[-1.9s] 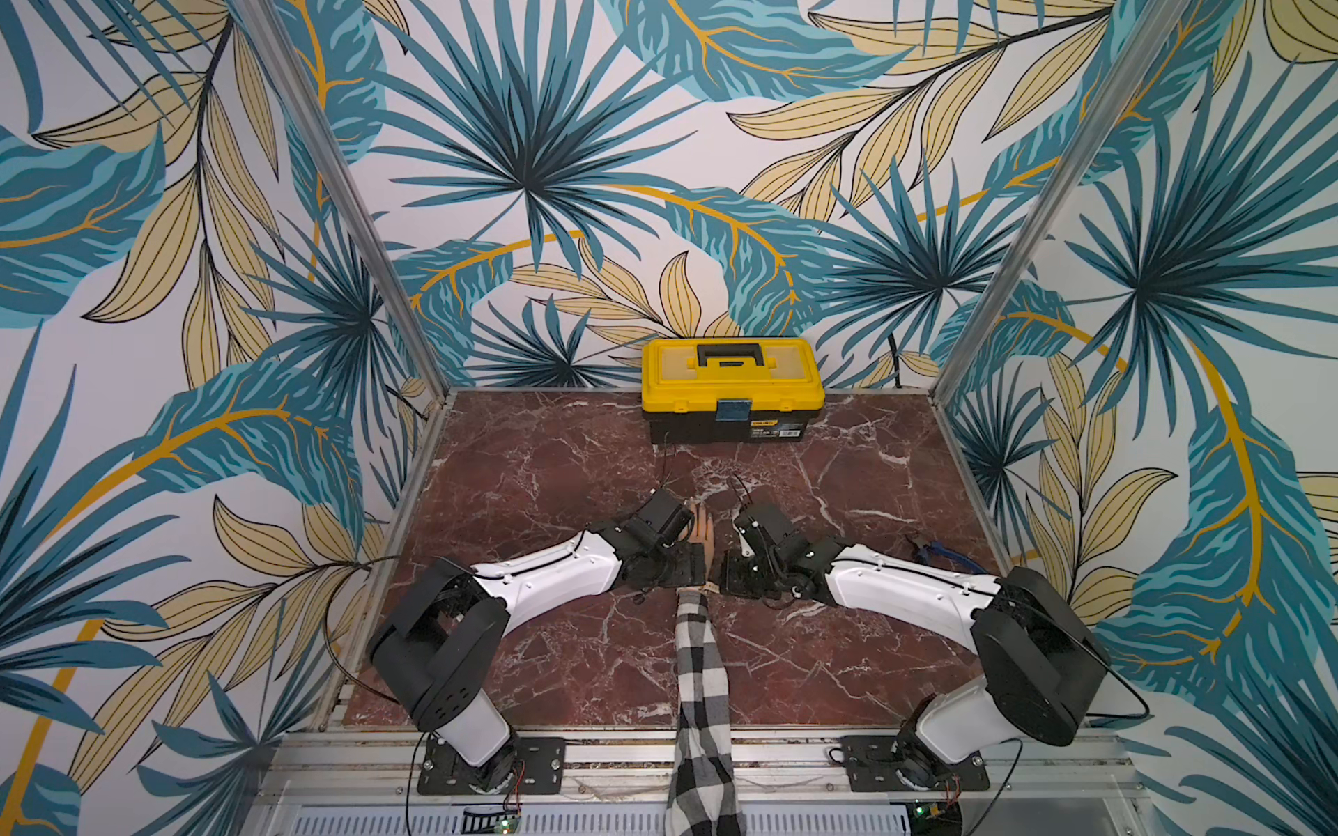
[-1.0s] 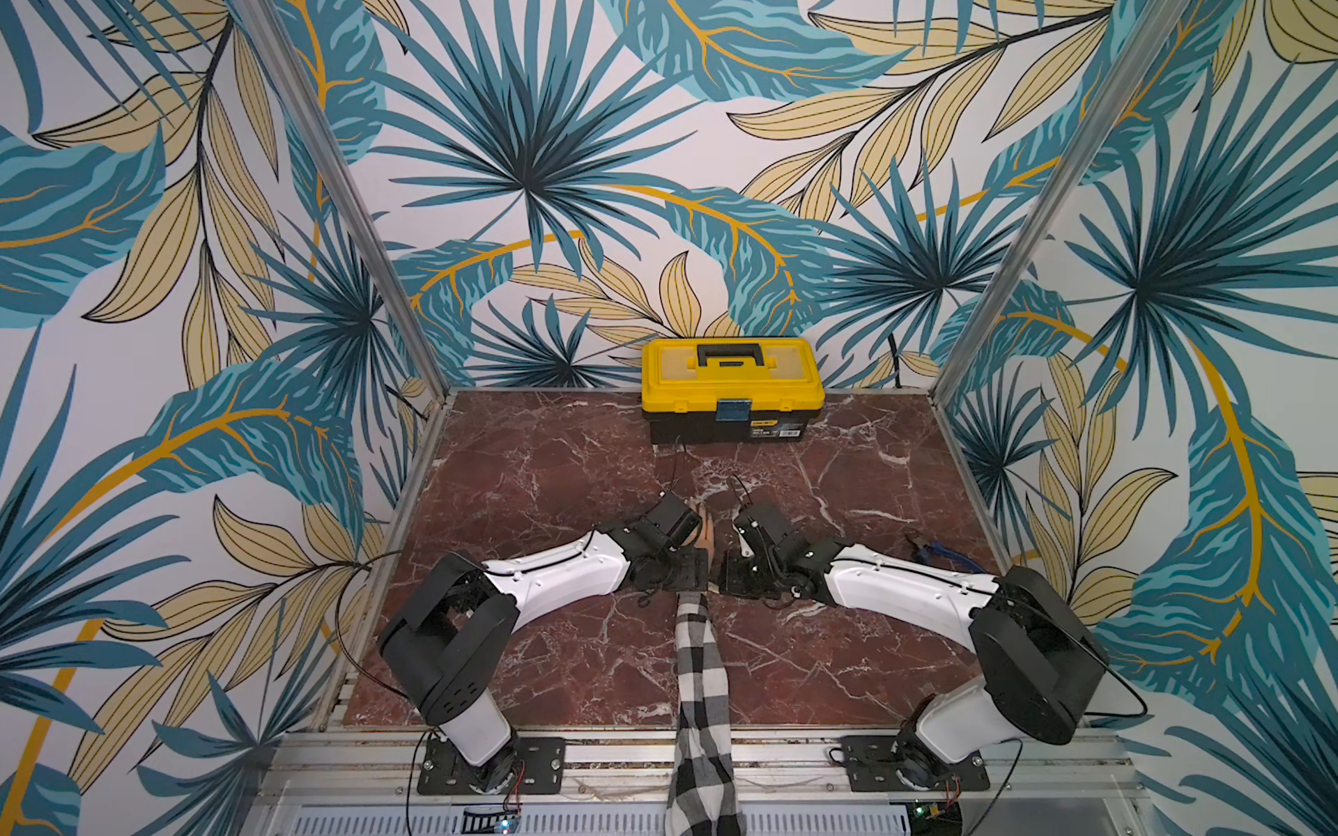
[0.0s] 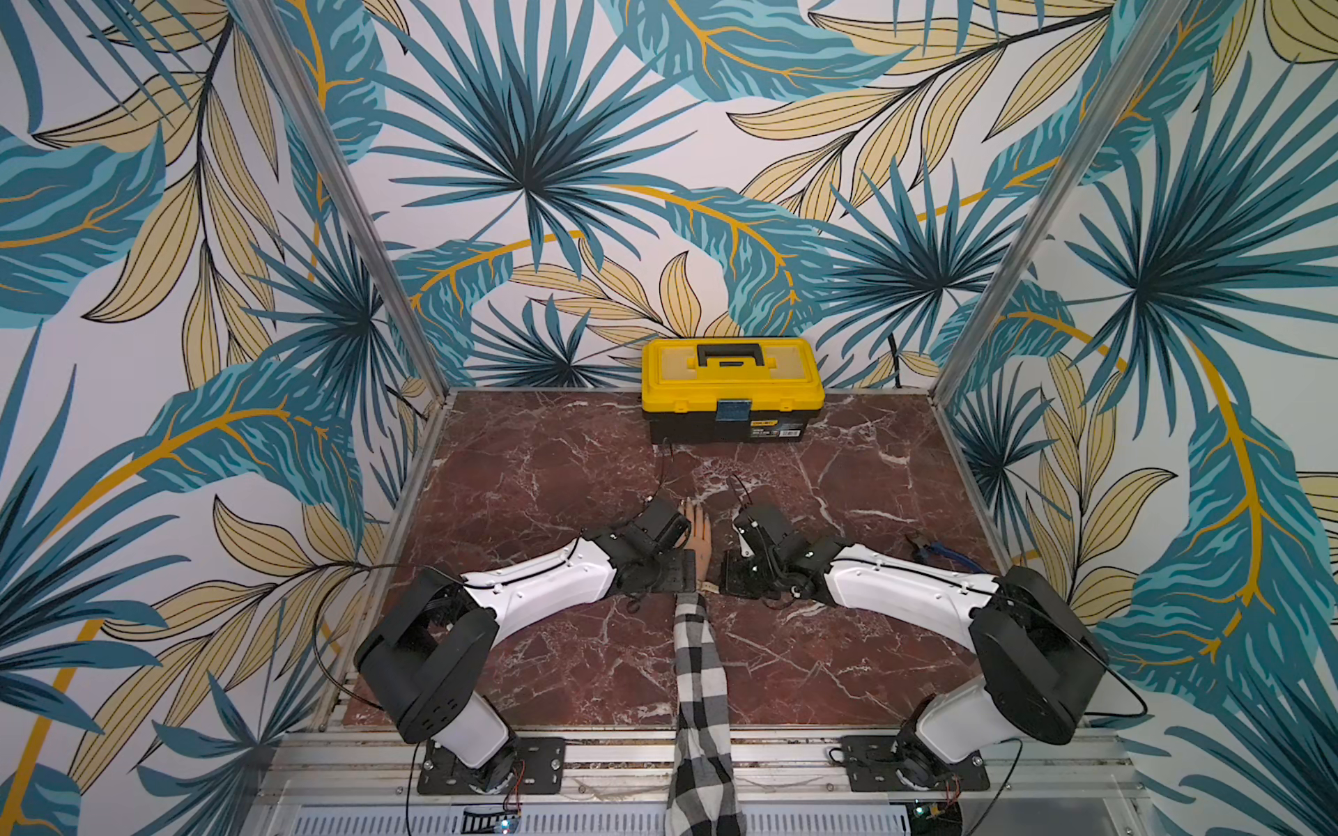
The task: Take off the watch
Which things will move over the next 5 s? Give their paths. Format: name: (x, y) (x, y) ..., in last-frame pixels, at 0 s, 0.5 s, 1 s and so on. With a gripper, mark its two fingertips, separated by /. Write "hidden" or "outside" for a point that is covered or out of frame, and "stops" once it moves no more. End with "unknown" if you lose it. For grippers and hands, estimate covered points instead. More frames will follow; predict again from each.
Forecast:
robot's right gripper: (719, 581)/(720, 581) (704, 560)/(717, 563) (720, 568)/(734, 574) (702, 576)/(712, 585) (697, 571)/(702, 578) (698, 563)/(702, 570) (705, 577)/(709, 582) stops

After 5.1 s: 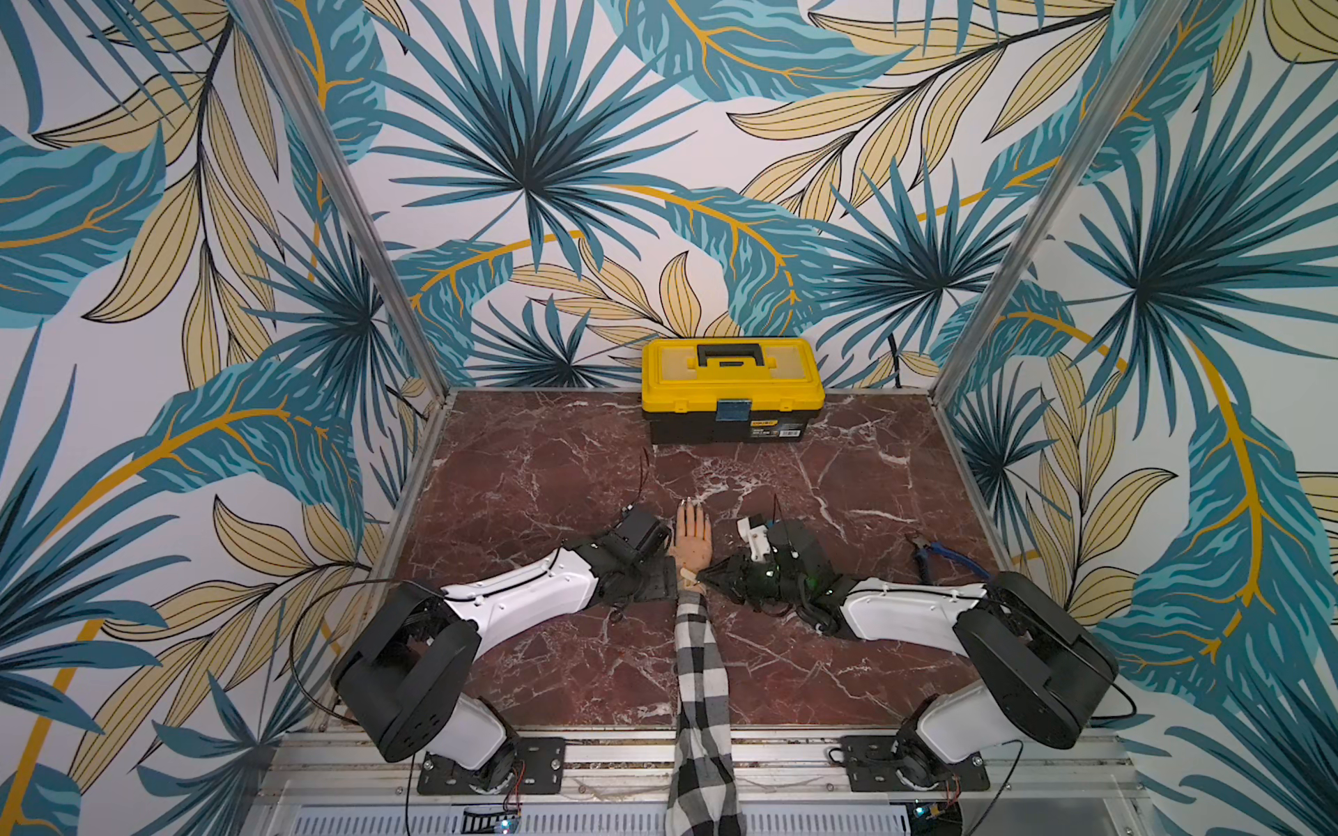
beige wristwatch: (692, 579) (696, 583) (699, 584) (660, 534) (655, 497) (720, 486) (788, 556) stops
robot's left gripper: (628, 588)/(672, 583) (625, 586)/(669, 580) (603, 577)/(649, 566) (574, 561)/(623, 544) (556, 555)/(603, 535) (562, 557)/(609, 538) (565, 561)/(612, 542) (565, 559)/(612, 540) (510, 489)/(569, 485) (484, 519)/(538, 512) (488, 504)/(539, 498)
robot's right gripper: (698, 576)/(698, 576) (694, 566)/(694, 566) (683, 548)/(683, 548) (662, 497)/(662, 497) (659, 443)/(659, 444) (755, 459)/(755, 459) (813, 549)/(814, 549) (832, 579)/(860, 615) (844, 485)/(889, 512) (853, 505)/(906, 513) (850, 498)/(901, 505)

